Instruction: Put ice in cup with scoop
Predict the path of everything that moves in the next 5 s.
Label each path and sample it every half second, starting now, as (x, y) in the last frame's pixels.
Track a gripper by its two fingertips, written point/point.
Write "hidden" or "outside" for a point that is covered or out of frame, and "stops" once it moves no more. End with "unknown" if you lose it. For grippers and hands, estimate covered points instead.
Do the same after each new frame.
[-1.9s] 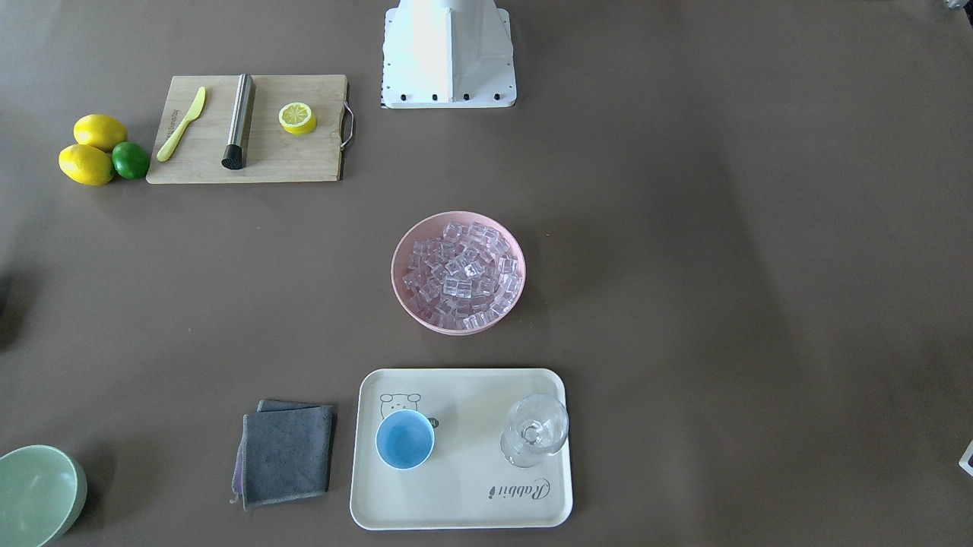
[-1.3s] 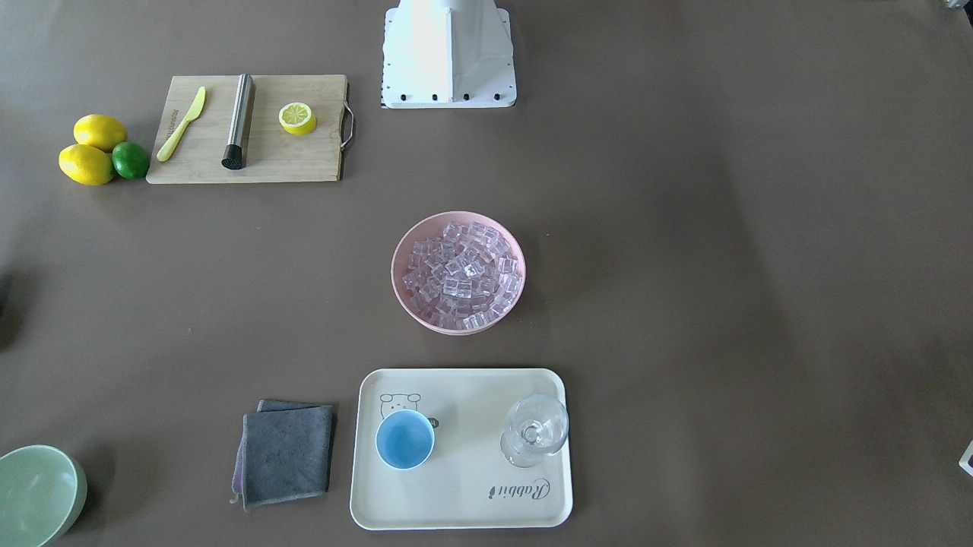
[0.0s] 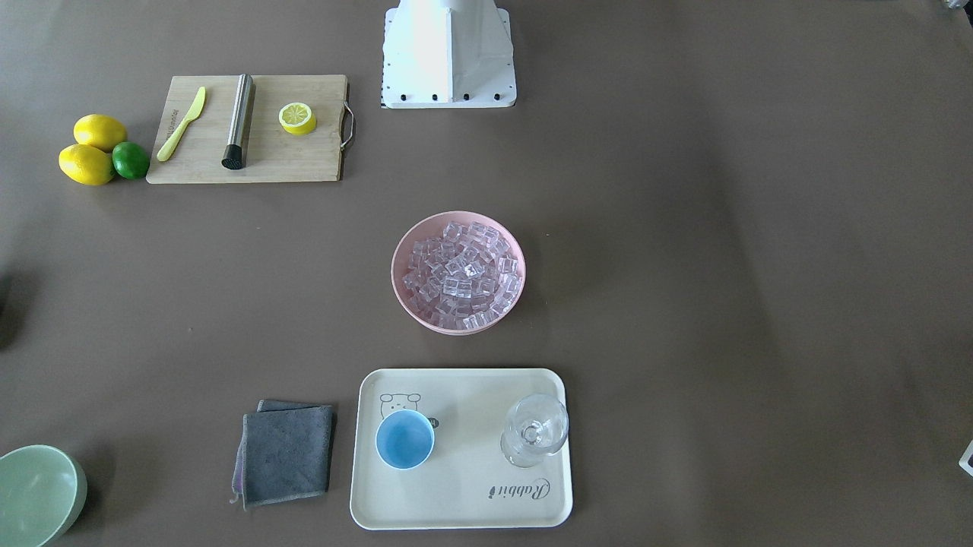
metal scoop: hidden hidden hidden hidden hidden hidden hidden hidden (6, 322) (57, 293) (111, 262)
robot's left gripper: outside outside/(921, 254) (840, 296)/(791, 250) (711, 278)/(681, 228) (630, 290)/(612, 242) (578, 297)/(569, 250) (549, 294)/(543, 250) (539, 307)/(532, 260) (531, 310)/(522, 261) stops
robot's right gripper: outside outside outside outside outside outside outside outside outside outside (44, 190)/(28, 202)

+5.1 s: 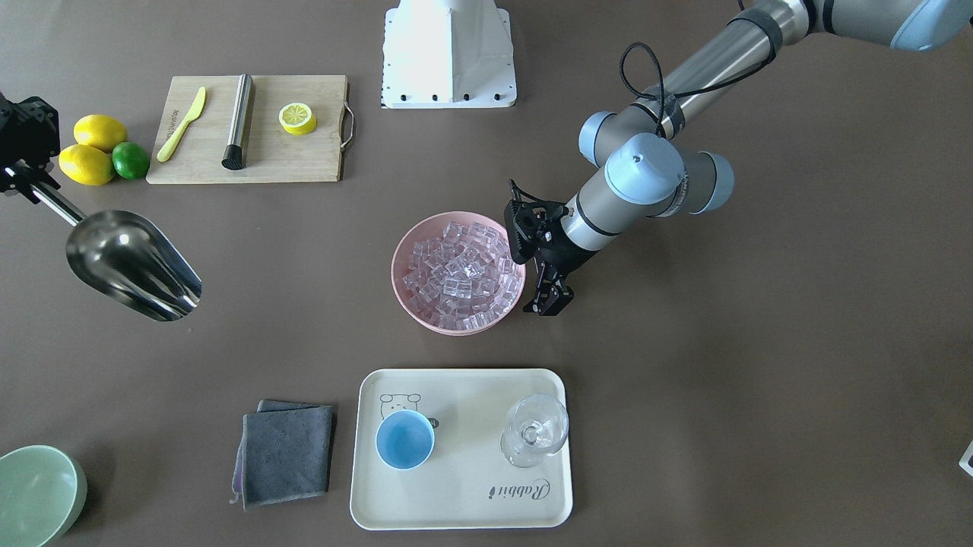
metal scoop: (122, 255) (189, 239) (256, 224) (317, 215) (362, 220) (393, 228) (404, 238) (408, 245) (406, 250) (406, 255) (408, 262)
robot's right gripper: (56, 185)/(40, 197) (124, 163)/(110, 175) (187, 150)/(176, 162) (237, 147)/(227, 160) (298, 162)/(291, 174) (336, 172)/(330, 185) (344, 186)/(339, 198) (352, 199)/(348, 211) (325, 203)/(321, 215) (328, 220)/(323, 231) (327, 235)/(322, 245)

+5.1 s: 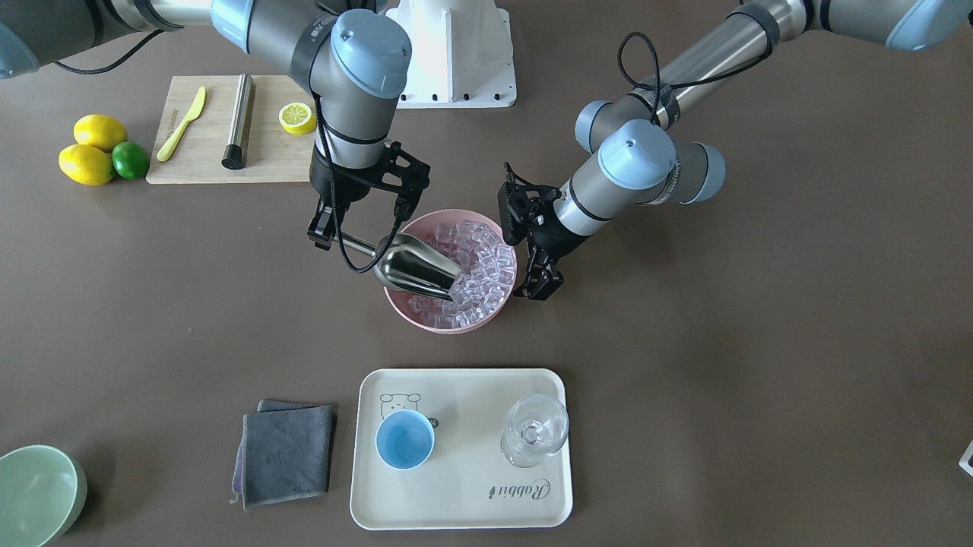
metal scoop: (409, 263) (407, 268) (404, 271) (393, 268) (381, 264) (359, 283) (326, 333) (320, 368) (334, 391) (324, 382) (292, 358)
clear ice cube: (453, 287) (447, 289) (440, 290) (425, 285) (409, 279) (384, 299) (346, 351) (340, 388) (358, 414) (384, 429) (414, 438)
robot's left gripper: (515, 298)/(508, 251) (515, 298)/(508, 251) (515, 298)/(508, 250) (515, 297)/(508, 250) (513, 295)/(506, 247) (515, 290)/(508, 243) (520, 288)/(513, 241) (558, 277)/(548, 231) (580, 277)/(568, 229) (651, 293)/(625, 244) (836, 311)/(776, 276)
robot's right gripper: (328, 236)/(323, 246) (331, 242)/(325, 252) (333, 248)/(327, 258) (337, 239)/(330, 249) (340, 229)/(333, 239) (290, 238)/(281, 249) (251, 265)/(239, 275) (268, 304)/(255, 316) (264, 320)/(251, 333) (261, 315)/(248, 328) (221, 283)/(207, 296)

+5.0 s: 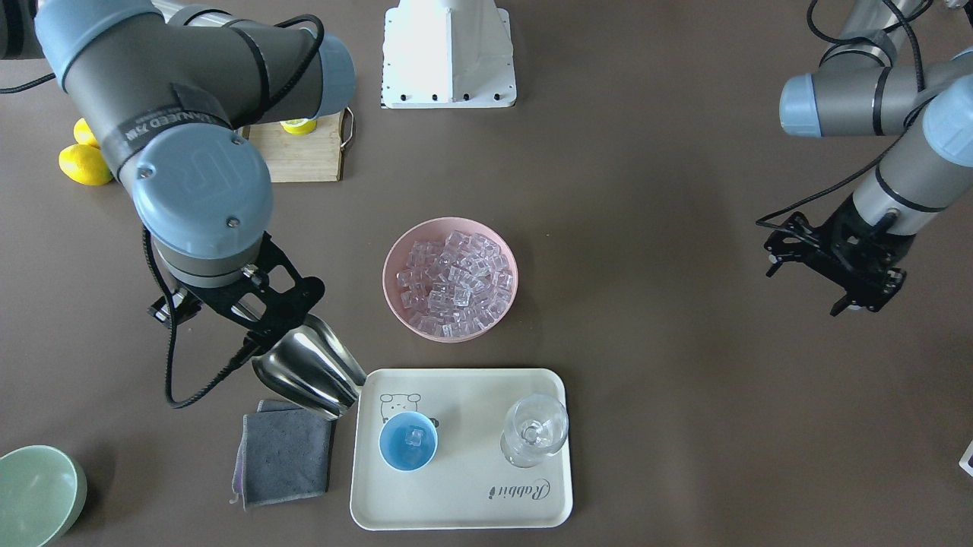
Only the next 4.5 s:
metal scoop: (303, 360) (142, 322) (0, 289) hidden hidden hidden hidden hidden hidden hidden
robot's left gripper: (823, 313)/(766, 275) outside/(906, 266) outside outside outside outside outside stops
robot's right gripper: (228, 286)/(215, 299) (91, 241)/(72, 249) outside outside outside outside outside outside outside outside

